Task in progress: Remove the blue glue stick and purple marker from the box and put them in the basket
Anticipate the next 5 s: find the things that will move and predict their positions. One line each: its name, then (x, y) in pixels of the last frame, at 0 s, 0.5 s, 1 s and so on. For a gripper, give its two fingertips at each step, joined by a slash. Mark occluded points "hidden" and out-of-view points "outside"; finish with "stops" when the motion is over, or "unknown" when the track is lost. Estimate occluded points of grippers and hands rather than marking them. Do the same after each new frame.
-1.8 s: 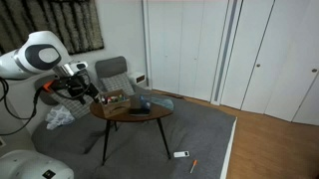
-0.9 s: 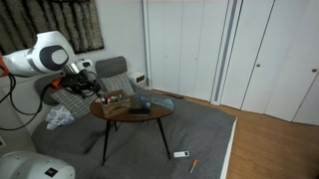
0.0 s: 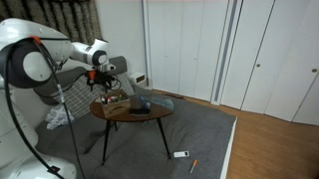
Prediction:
blue glue stick: (104, 101) (104, 101) (104, 101) (104, 101) (104, 101) (104, 101) (104, 101) (104, 101) (104, 98) (104, 96) (107, 84)
gripper: (106, 93)/(93, 91) (109, 94)/(97, 90) (110, 94)/(98, 90) (110, 97)/(99, 92) (107, 100)/(100, 96) (107, 101)/(100, 97) (105, 102)/(100, 98) (105, 101)/(102, 99) (104, 101)/(102, 99) (103, 95)/(100, 92) (107, 88)/(105, 85)

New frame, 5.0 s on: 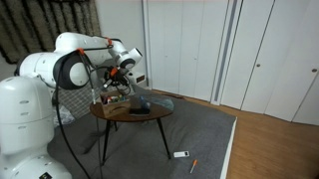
blue glue stick: (107, 84) (117, 86) (127, 88) (133, 89) (135, 90) (139, 93) (142, 95) (145, 98) (147, 100) stops
gripper: (107, 88)/(105, 85) (117, 88)/(114, 85) (128, 93)/(125, 91) (129, 94)/(126, 92) (131, 94)/(128, 92) (137, 93)/(135, 91) (140, 95)/(138, 93) (142, 97)/(140, 95) (143, 98)/(139, 93) (139, 93)/(132, 86) (124, 88)/(115, 81)

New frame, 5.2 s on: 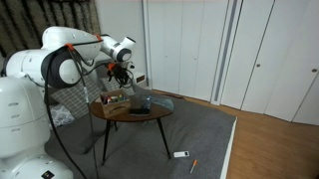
purple marker: (106, 102) (106, 102) (106, 102) (106, 102) (106, 102) (106, 102) (106, 102) (106, 101) (108, 91) (121, 81) (130, 82)
gripper: (120, 88)/(110, 82) (119, 88)/(108, 83) (115, 89)/(104, 84) (113, 95)/(101, 93) (113, 96)/(103, 94) (111, 96)/(104, 95) (109, 96)/(104, 96) (108, 97)/(106, 97) (111, 88)/(108, 88) (125, 77)/(123, 77) (136, 78)/(134, 78)

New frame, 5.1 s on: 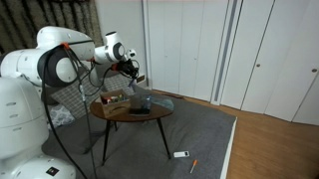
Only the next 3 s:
purple marker: (132, 82) (139, 85) (147, 90) (147, 94) (149, 98) stops
gripper: (136, 78)/(134, 78) (145, 81)/(143, 81) (151, 86)/(150, 86) (151, 88)/(150, 88) (150, 86)/(147, 85) (138, 76)/(130, 76) (129, 77)/(119, 77)

